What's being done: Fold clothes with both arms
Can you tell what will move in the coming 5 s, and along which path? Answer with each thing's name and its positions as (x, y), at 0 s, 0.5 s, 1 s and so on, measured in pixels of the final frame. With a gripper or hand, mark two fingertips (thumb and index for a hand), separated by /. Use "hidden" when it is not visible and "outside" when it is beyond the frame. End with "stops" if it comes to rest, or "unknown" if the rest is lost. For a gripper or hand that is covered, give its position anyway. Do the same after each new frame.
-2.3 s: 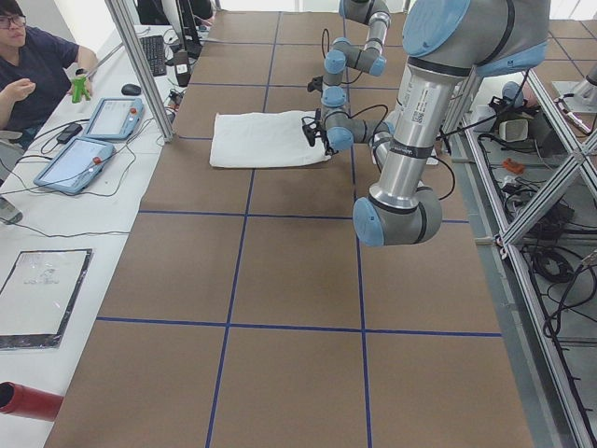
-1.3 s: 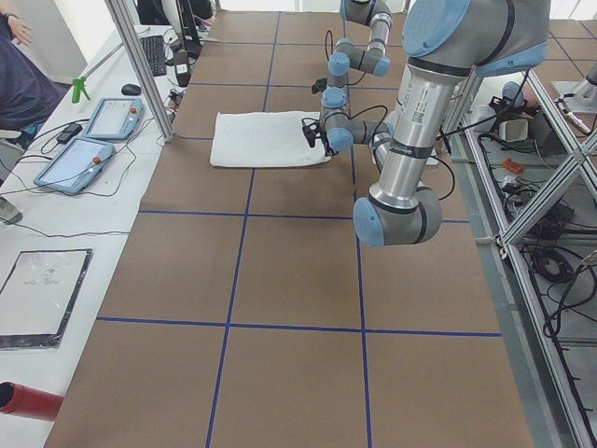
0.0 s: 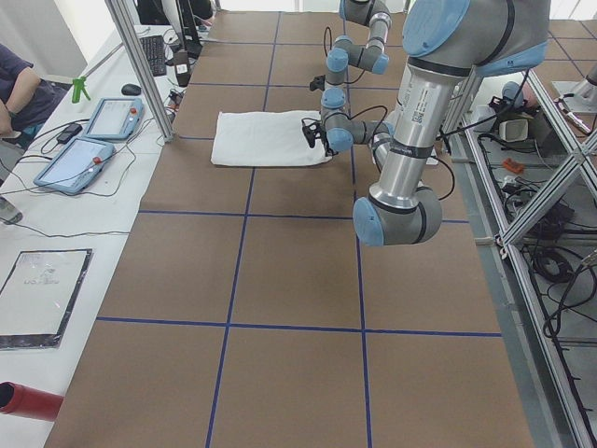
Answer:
white cloth: (271, 138) (282, 138) (293, 139) (301, 139) (302, 141) (303, 143) (300, 145) (295, 146) (292, 146) stops
robot's left gripper: (328, 155)/(327, 154) (328, 151)/(328, 149) (336, 135)/(335, 134) (362, 123)/(362, 122) (367, 123)/(366, 122) (347, 126)/(346, 125) (318, 131)/(318, 130) (296, 137)/(295, 136) (284, 143)/(283, 141) (274, 148)/(273, 147) (272, 148)/(271, 147)
robot's right gripper: (329, 124)/(331, 123) (329, 122)/(329, 121) (335, 114)/(335, 113) (352, 105)/(353, 105) (352, 105)/(352, 104) (335, 102)/(336, 101) (314, 103)/(315, 103) (292, 105)/(293, 105) (282, 108)/(283, 107) (278, 111)/(279, 111) (277, 113)/(278, 113)

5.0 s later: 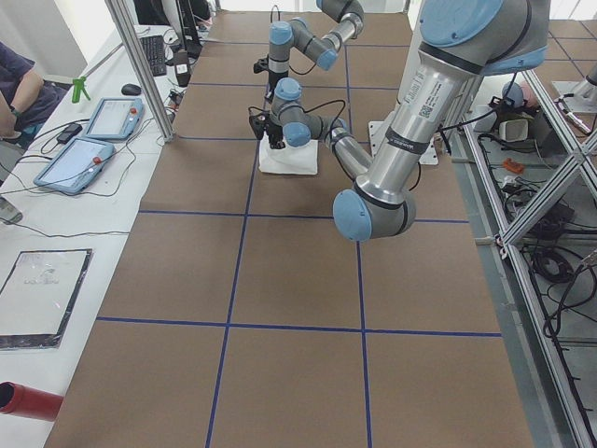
hand on the right: (4, 118)/(2, 128) (4, 118)/(2, 128) (4, 118)/(2, 128) (4, 118)/(2, 128) (2, 105)/(1, 115) (3, 89)/(2, 100) outside outside outside outside outside
robot's left gripper: (272, 148)/(271, 147) (264, 155)/(258, 144) (250, 165)/(241, 146) (241, 169)/(234, 149) (238, 175)/(233, 154) (237, 176)/(231, 156) (234, 176)/(229, 155) (218, 188)/(220, 166) (190, 215)/(202, 192) (197, 241)/(209, 217) (212, 268)/(223, 243)
robot's right gripper: (278, 113)/(278, 112) (270, 114)/(277, 111) (264, 110)/(277, 104) (281, 126)/(287, 116) (288, 137)/(288, 124) (262, 141)/(262, 127) (245, 135)/(246, 120) (238, 96)/(238, 83) (246, 48)/(245, 38) (258, 37)/(256, 26) (266, 29)/(266, 19)

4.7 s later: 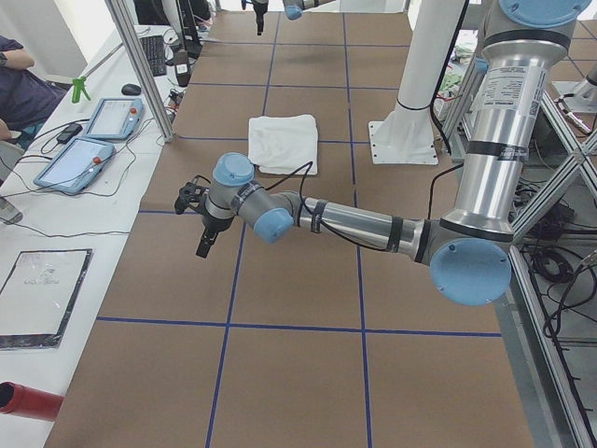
hand on the right: outside outside outside outside outside outside outside (15, 47)/(11, 50) (28, 51)/(29, 48) (40, 54)/(46, 46) (32, 55)/(38, 49)
robot's left gripper: (202, 254)/(214, 230) (215, 274)/(227, 248) (219, 293)/(232, 264) (230, 313)/(243, 283) (236, 327)/(250, 296) (236, 327)/(250, 295) (237, 327)/(249, 295) stops
robot's right gripper: (261, 35)/(260, 23) (269, 24)/(270, 16) (281, 13)/(284, 7) (294, 10)/(297, 4) (300, 8)/(302, 2) stops

